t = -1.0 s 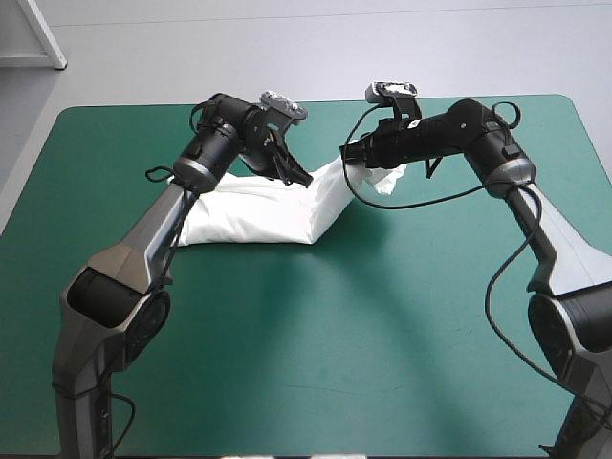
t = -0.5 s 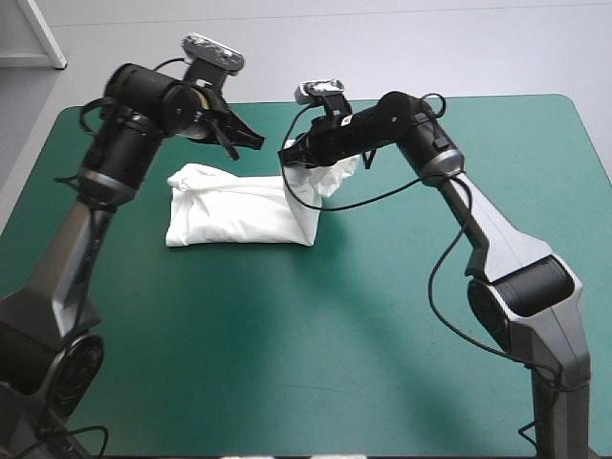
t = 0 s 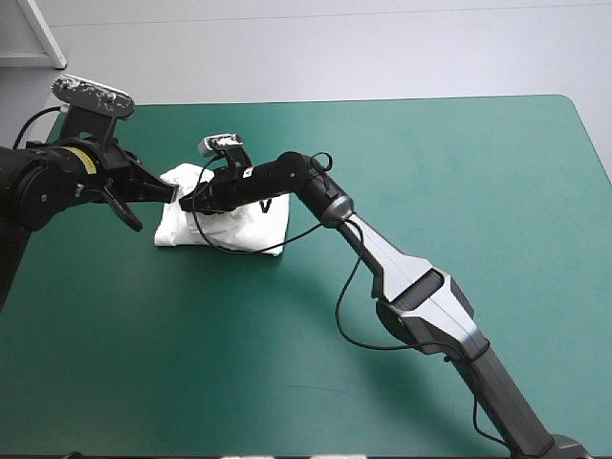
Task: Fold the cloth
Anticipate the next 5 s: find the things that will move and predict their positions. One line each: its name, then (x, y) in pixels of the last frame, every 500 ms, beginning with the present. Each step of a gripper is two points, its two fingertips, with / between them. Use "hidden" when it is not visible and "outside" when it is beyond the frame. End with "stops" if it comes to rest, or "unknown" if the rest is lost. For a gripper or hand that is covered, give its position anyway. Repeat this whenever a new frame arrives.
white cloth: (224, 210) (224, 210) (224, 210) (224, 210) (224, 210) (222, 211) (249, 206) (346, 173) (441, 159) (492, 154) (494, 156)
left gripper: (177, 187)/(173, 201) (172, 191)/(168, 205) (167, 194)/(163, 209) (167, 195)/(162, 210) (167, 195)/(163, 210) (167, 197)/(163, 212) (168, 196)/(163, 211) (169, 199)/(164, 215) (170, 200)/(164, 216) (170, 200)/(164, 215) (171, 217)/(165, 233)
right gripper: (180, 202)/(183, 208) (219, 172)/(224, 181) (259, 142)/(266, 154) (298, 172)/(308, 192) (275, 193)/(281, 212) (258, 204)/(268, 222) (272, 195)/(277, 203) (362, 153)/(366, 159) (464, 139)/(475, 157) (535, 107)/(551, 132) (552, 123)/(567, 140)

